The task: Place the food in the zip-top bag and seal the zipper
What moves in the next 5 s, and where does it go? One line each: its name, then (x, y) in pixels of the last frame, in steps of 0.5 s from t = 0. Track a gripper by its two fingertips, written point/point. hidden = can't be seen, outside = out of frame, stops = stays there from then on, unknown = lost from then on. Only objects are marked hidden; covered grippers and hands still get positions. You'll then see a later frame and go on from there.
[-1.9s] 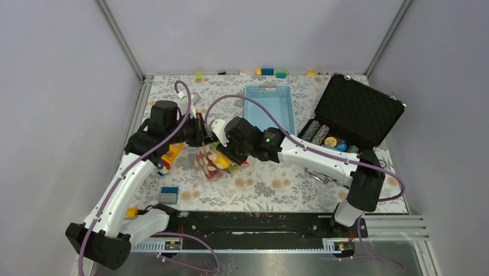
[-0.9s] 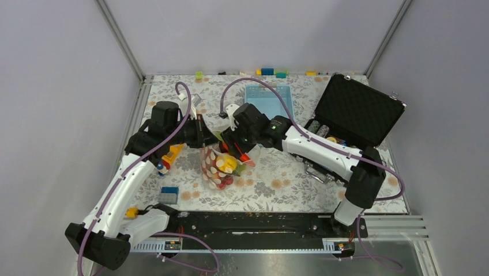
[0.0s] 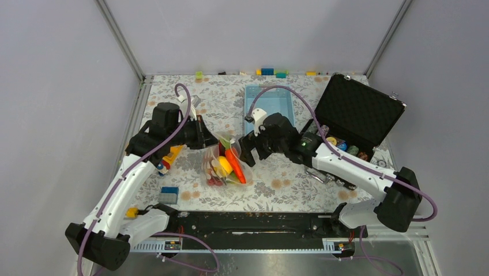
clear polka-dot zip-top bag with toy food: (225, 162) (225, 162) (224, 162) (230, 159) (243, 157) (262, 168) (264, 165) (266, 163) stops
robot's left gripper: (218, 141)/(219, 141) (218, 143)/(218, 143) (216, 143)/(216, 143) (217, 145)/(217, 145) (237, 148)/(237, 148) (268, 157)/(269, 157) (257, 157)/(274, 168) (229, 131)/(247, 147) (231, 141)/(242, 161) (238, 144)/(245, 162) (245, 148)/(246, 154)
robot's right gripper: (240, 158)/(256, 144) (241, 164)/(254, 151) (241, 164)/(241, 163) (233, 149)/(233, 149) (245, 145)/(245, 145) (260, 144)/(260, 144) (259, 144)/(259, 144) (264, 144)/(264, 144) (266, 148)/(266, 148) stops

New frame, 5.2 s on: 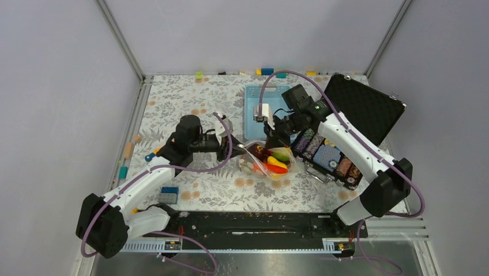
clear polka-dot zip-top bag with toy food: (268, 161) (267, 159) (261, 166) (255, 174) stops
robot's left gripper: (246, 148)/(247, 151) (250, 149)/(250, 150) (246, 152)/(246, 153) (244, 159)/(244, 160) (243, 159)/(244, 161) (243, 158)/(243, 160) (240, 160)/(241, 161) (239, 155)/(241, 166) (239, 155)/(241, 163) (242, 161)/(242, 161) (242, 162)/(242, 162)
robot's right gripper: (265, 148)/(265, 148) (264, 144)/(264, 144) (265, 150)/(266, 133) (245, 157)/(245, 144) (244, 162)/(243, 149) (240, 168)/(239, 150) (243, 159)/(242, 156) (243, 159)/(243, 159) (244, 162)/(244, 162) (243, 165)/(243, 155) (237, 166)/(236, 154)

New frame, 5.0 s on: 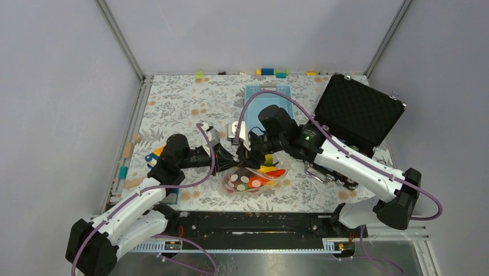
clear polka-dot zip-top bag with toy food: (253, 175) (253, 175) (251, 175) (245, 169) (244, 165) (243, 161) (242, 157) (252, 155) (256, 155) (254, 158) (254, 159)
robot's left gripper: (242, 162)/(242, 162) (241, 161)/(241, 161) (238, 159)/(238, 159) (233, 151)/(233, 151) (226, 144)/(226, 144) (217, 139)/(217, 139) (213, 137)/(213, 137) (195, 122)/(195, 122) (220, 119)/(236, 137) (255, 135)/(256, 159) (255, 148)/(256, 148)
robot's right gripper: (237, 166)/(236, 154) (234, 156)/(234, 156) (237, 154)/(237, 154) (253, 148)/(253, 148) (271, 146)/(271, 146) (275, 144)/(275, 144) (277, 145)/(277, 145) (295, 154)/(295, 154) (285, 151)/(285, 151) (278, 151)/(278, 151) (277, 151)/(277, 151)

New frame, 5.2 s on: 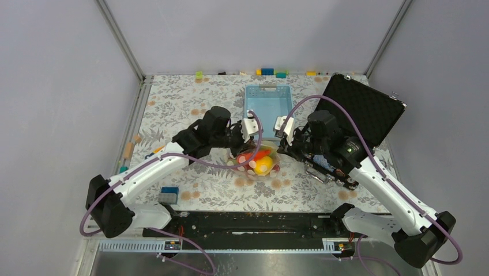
clear polka-dot zip-top bag with toy food: (254, 160) (250, 160) (247, 157) (237, 159) (234, 161) (235, 163) (234, 167) (235, 165) (243, 153) stops
robot's left gripper: (255, 145)/(255, 145) (247, 141)/(247, 141) (245, 139)/(245, 140) (234, 145)/(234, 145) (230, 143)/(230, 143) (234, 148)/(234, 148) (233, 150)/(233, 150) (229, 145)/(229, 146) (231, 132)/(231, 132) (231, 131)/(231, 131) (227, 134)/(227, 134)
robot's right gripper: (278, 149)/(278, 149) (278, 144)/(278, 144) (281, 142)/(281, 142) (272, 159)/(282, 136) (285, 141)/(305, 129) (266, 151)/(274, 133) (262, 153)/(264, 144) (260, 148)/(260, 148) (263, 149)/(264, 148) (270, 149)/(271, 148) (272, 156)/(274, 152)

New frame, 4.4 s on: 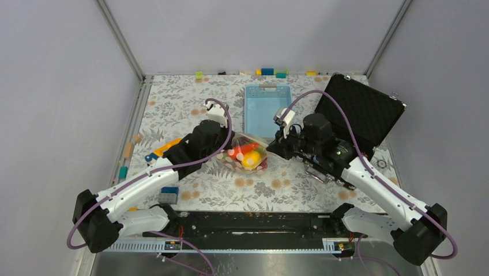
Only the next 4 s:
clear polka-dot zip-top bag with toy food: (245, 153) (248, 155) (228, 149) (223, 145) (218, 135) (212, 125) (207, 115) stops
robot's left gripper: (231, 131)/(231, 131) (231, 133)/(231, 133) (213, 134)/(214, 134) (205, 123)/(206, 123) (207, 112)/(207, 112) (195, 104)/(195, 104) (170, 95)/(191, 90) (171, 120)/(190, 109) (170, 137)/(188, 124)
robot's right gripper: (269, 148)/(269, 148) (272, 153)/(273, 152) (269, 154)/(283, 137) (279, 146)/(297, 134) (281, 145)/(300, 135) (280, 146)/(300, 137) (285, 143)/(307, 138) (300, 141)/(323, 144) (326, 145)/(347, 156)

